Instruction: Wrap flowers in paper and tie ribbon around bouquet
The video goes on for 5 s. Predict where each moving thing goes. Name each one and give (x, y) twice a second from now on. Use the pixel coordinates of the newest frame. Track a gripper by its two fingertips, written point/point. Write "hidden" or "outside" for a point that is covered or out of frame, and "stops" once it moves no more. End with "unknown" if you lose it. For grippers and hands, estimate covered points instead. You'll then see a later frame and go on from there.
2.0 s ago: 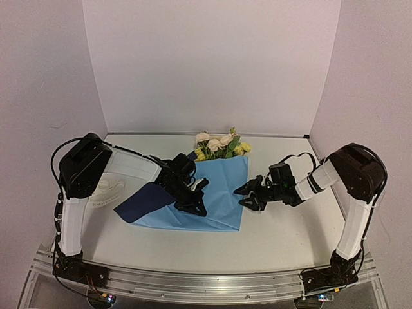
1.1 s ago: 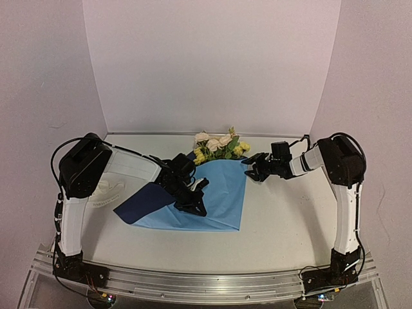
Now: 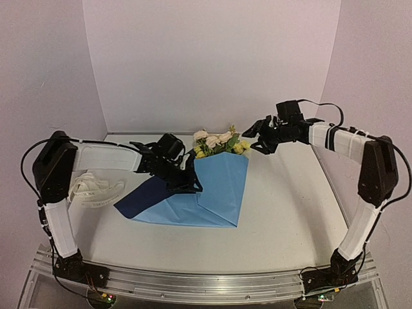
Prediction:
blue wrapping paper: (192, 193) (192, 193) (192, 193) (193, 192) (195, 190) (195, 189) (192, 192) (193, 191) (195, 189) (197, 187) (201, 185)
left gripper: (202, 189)/(200, 192) (149, 209)/(141, 217) (144, 211)/(136, 221) (144, 205)/(138, 213) (143, 198)/(140, 203) (142, 197)/(141, 200) (143, 210)/(141, 213) (146, 207)/(144, 210) (150, 202)/(148, 205) (154, 197)/(152, 200) (163, 190)/(162, 192)
right gripper: (242, 135)/(250, 146) (219, 189)/(230, 192) (213, 201)/(218, 204) (208, 203)/(212, 206) (202, 205)/(206, 208) (196, 209)/(199, 212) (187, 218)/(190, 220) (186, 220)/(189, 223) (185, 222)/(188, 225) stops

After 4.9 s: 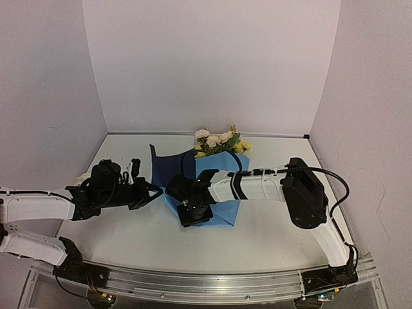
blue wrapping paper: (201, 185) (203, 185) (207, 184) (211, 184) (211, 187) stops
left gripper: (163, 190)/(162, 192) (168, 188)/(167, 190) (185, 187)/(184, 189) (211, 196)/(210, 198) (218, 205)/(216, 207) (219, 204)/(217, 206) (220, 205)/(218, 208) (205, 198)/(204, 201) (189, 191)/(188, 194) (189, 193)/(187, 196) (182, 181)/(181, 183)
right gripper: (182, 224)/(185, 227) (195, 215)/(198, 217) (216, 200)/(219, 203) (227, 208)/(230, 210) (234, 196)/(247, 201) (227, 166)/(243, 178) (228, 176)/(236, 182) (227, 174)/(229, 178) (223, 173)/(226, 176) (225, 171)/(228, 173) (229, 172)/(232, 175)

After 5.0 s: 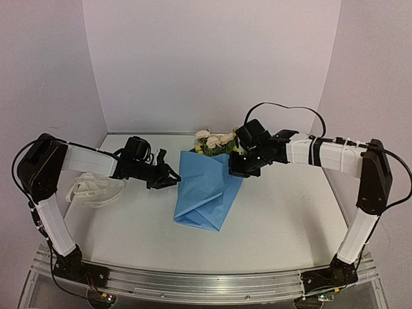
left gripper: (181, 178)/(180, 181) (193, 208)/(191, 210) (196, 197)/(195, 199) (199, 196)/(197, 198) (198, 197)/(197, 200) (195, 199)/(195, 202) (193, 206)/(192, 209) (191, 204)/(190, 207) (192, 200)/(191, 203) (195, 198)/(194, 201) (198, 196)/(196, 199)
right gripper: (229, 173)/(232, 175) (232, 166)/(234, 169) (228, 169)/(236, 171) (229, 178)/(246, 184) (229, 191)/(241, 198) (226, 194)/(229, 197) (220, 189)/(222, 192) (218, 189)/(221, 192) (221, 192)/(223, 195) (222, 196)/(225, 198) (224, 199)/(227, 201)

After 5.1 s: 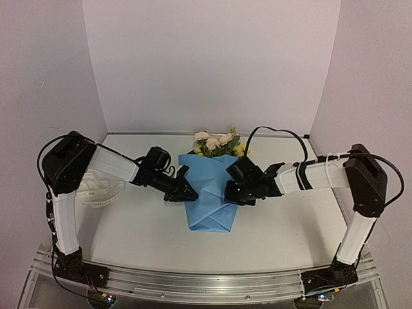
left gripper: (198, 196)/(197, 198) (196, 208)/(194, 211) (194, 219)/(192, 222) (195, 214)/(194, 217) (198, 206)/(197, 209) (201, 201)/(200, 204) (201, 208)/(200, 211) (200, 208)/(199, 211) (196, 210)/(195, 213) (195, 219)/(193, 221) (191, 227)/(189, 229)
right gripper: (225, 200)/(227, 202) (226, 203)/(228, 205) (226, 205)/(229, 207) (226, 207)/(229, 210) (225, 206)/(228, 209) (225, 206)/(228, 209) (228, 206)/(231, 208) (227, 204)/(229, 207) (214, 209)/(216, 212) (207, 215)/(209, 218) (202, 213)/(204, 216)

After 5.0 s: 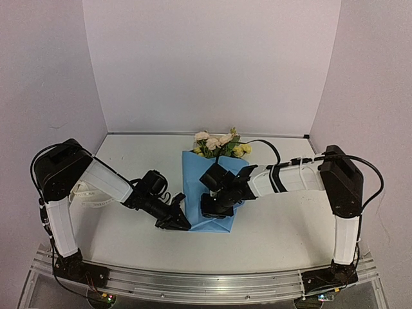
left gripper: (191, 227)/(189, 229) (192, 226)/(190, 229) (193, 224)/(191, 226) (194, 217)/(192, 220) (192, 203)/(190, 207) (190, 190)/(188, 193) (186, 174)/(185, 178) (179, 155)/(178, 158) (173, 157)/(171, 162) (166, 161)/(164, 167) (140, 174)/(130, 183)
right gripper: (202, 213)/(204, 216) (197, 220)/(199, 223) (195, 221)/(198, 225) (195, 221)/(198, 225) (195, 221)/(198, 225) (195, 221)/(198, 225) (195, 221)/(198, 225) (195, 221)/(198, 225) (208, 217)/(212, 220) (223, 212)/(229, 215) (220, 205)/(231, 208)

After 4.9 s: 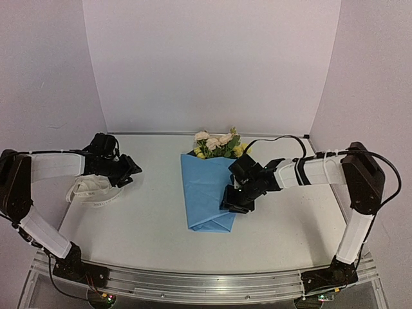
cream printed ribbon: (95, 191) (95, 190) (95, 185) (133, 201) (171, 218) (171, 218) (171, 218) (171, 216) (170, 208) (170, 200) (183, 200)
left gripper: (142, 171)/(133, 180) (132, 185)/(117, 194) (132, 179)/(128, 182) (137, 179)/(129, 184) (142, 179)/(130, 187) (128, 174)/(118, 184) (129, 178)/(118, 187) (123, 179)/(116, 186) (117, 177)/(112, 183) (116, 173)/(109, 184) (107, 174)/(103, 181)
right gripper: (220, 208)/(229, 211) (221, 194)/(238, 198) (231, 194)/(247, 199) (225, 188)/(242, 192) (220, 183)/(236, 185) (198, 235)/(207, 239) (208, 247)/(215, 250) (218, 238)/(224, 243) (243, 219)/(246, 225) (269, 200)/(271, 207) (290, 187)/(291, 193)

